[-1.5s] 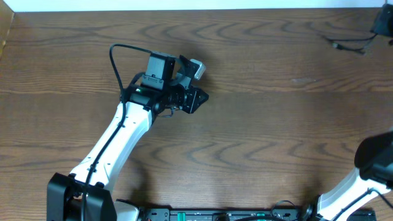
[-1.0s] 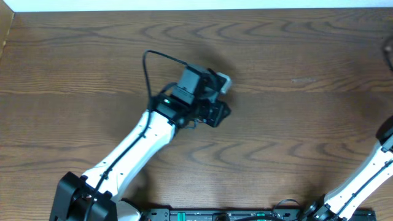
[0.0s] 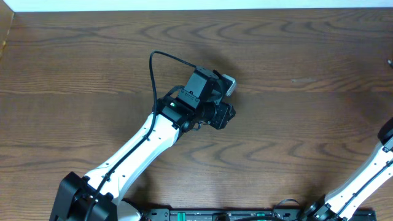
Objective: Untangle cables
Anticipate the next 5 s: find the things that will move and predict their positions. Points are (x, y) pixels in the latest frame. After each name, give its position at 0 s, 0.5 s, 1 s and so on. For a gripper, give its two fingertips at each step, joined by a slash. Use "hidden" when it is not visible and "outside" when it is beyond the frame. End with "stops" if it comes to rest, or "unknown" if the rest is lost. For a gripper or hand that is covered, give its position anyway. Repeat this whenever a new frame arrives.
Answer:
black cable: (391, 63) (391, 60) (392, 56) (392, 53) hidden (392, 53) hidden (392, 53) stops
robot's left gripper: (224, 107)/(235, 114) (220, 107)/(232, 114) (196, 86)/(218, 96) (179, 69)/(207, 78) (160, 68)/(189, 73) (149, 78)/(179, 82) (142, 89)/(173, 94) (138, 87)/(171, 93) (136, 115)/(168, 122) (134, 117)/(166, 127) (138, 120)/(168, 128)
robot's right gripper: outside outside outside (332, 22)/(363, 31) (290, 41)/(323, 45) (274, 45)/(309, 45) (290, 40)/(330, 37) (297, 81)/(335, 80) (301, 108)/(340, 110) (301, 115)/(339, 117) (302, 120)/(340, 122)

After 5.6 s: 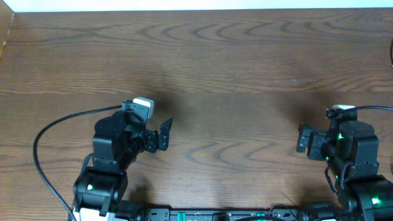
robot's left gripper: (140, 109)/(171, 120) (137, 112)/(169, 122) (118, 111)/(154, 118) (105, 125)/(143, 129) (115, 137)/(149, 140) (121, 140)/(153, 143) (118, 127)/(151, 130) (109, 125)/(143, 125) stops
robot's right gripper: (301, 126)/(339, 129) (301, 135)/(338, 138) stops

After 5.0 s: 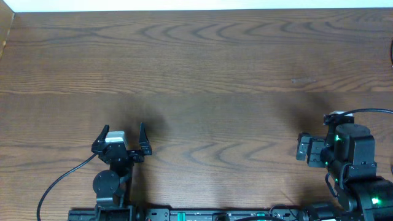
robot's right gripper: (300, 135)/(338, 138) (300, 133)/(338, 135) (299, 118)/(334, 121) (294, 120)/(329, 118) (292, 123)/(326, 120) (296, 123)/(330, 122) stops

